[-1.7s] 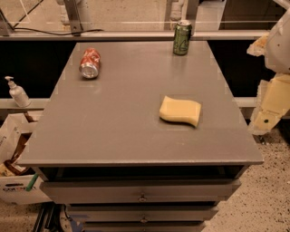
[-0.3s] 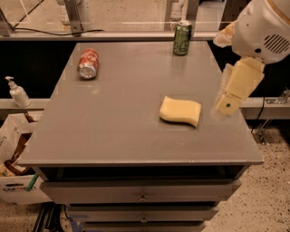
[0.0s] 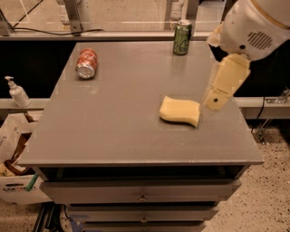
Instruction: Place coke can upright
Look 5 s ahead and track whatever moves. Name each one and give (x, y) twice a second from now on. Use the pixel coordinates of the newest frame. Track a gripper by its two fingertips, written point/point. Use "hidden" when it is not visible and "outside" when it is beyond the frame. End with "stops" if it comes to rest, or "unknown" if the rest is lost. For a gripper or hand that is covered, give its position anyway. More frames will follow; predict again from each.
robot gripper: (207, 113)/(208, 41) (176, 97)/(191, 34) (155, 85)/(177, 29) (143, 77)/(169, 26) (137, 75)/(164, 27) (128, 72)/(157, 29) (115, 66)/(149, 31) (101, 61)/(140, 34) (95, 60)/(136, 36) (89, 61)/(132, 40) (79, 59)/(124, 45)

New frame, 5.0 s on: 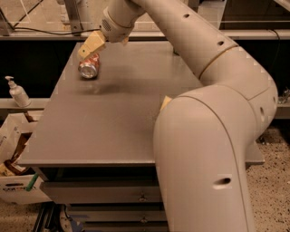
red coke can: (89, 63) (89, 63) (87, 63) (87, 63) (88, 63) (87, 63) (88, 63) (88, 62) (88, 57) (90, 51) (94, 48)
robot gripper: (79, 59)/(124, 45) (69, 60)/(117, 48) (64, 59)/(113, 49) (63, 59)/(111, 49) (63, 59)/(111, 50) (65, 63)/(107, 57) (70, 64)/(103, 59) (74, 62)/(98, 58) (74, 54)/(96, 50) (75, 47)/(96, 42) (77, 44)/(94, 38)

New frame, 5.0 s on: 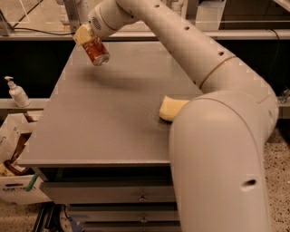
red coke can: (94, 48) (94, 49) (95, 48) (95, 45) (97, 43) (101, 42) (105, 42) (104, 42) (108, 42) (112, 41) (117, 42)
robot gripper: (77, 44)/(94, 38) (77, 46)/(93, 39) (76, 47)/(92, 37) (76, 46)/(91, 32) (78, 44)/(91, 27) (81, 42)/(93, 23) (86, 40)/(97, 20) (85, 41)/(97, 20) (89, 40)/(100, 20) (94, 40)/(105, 19) (100, 40)/(109, 20)

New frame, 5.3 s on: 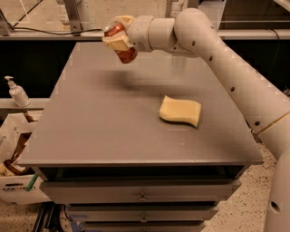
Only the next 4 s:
red coke can: (121, 43) (124, 47) (126, 51) (127, 54) (128, 57) (130, 58) (130, 59) (132, 61) (135, 63)
robot gripper: (103, 41)/(113, 21) (107, 44)/(117, 25) (110, 48)/(120, 30) (112, 52)/(122, 34) (113, 53)/(123, 36) (114, 54)/(124, 37) (116, 55)/(126, 38) (115, 60)/(131, 35) (112, 70)/(147, 24)

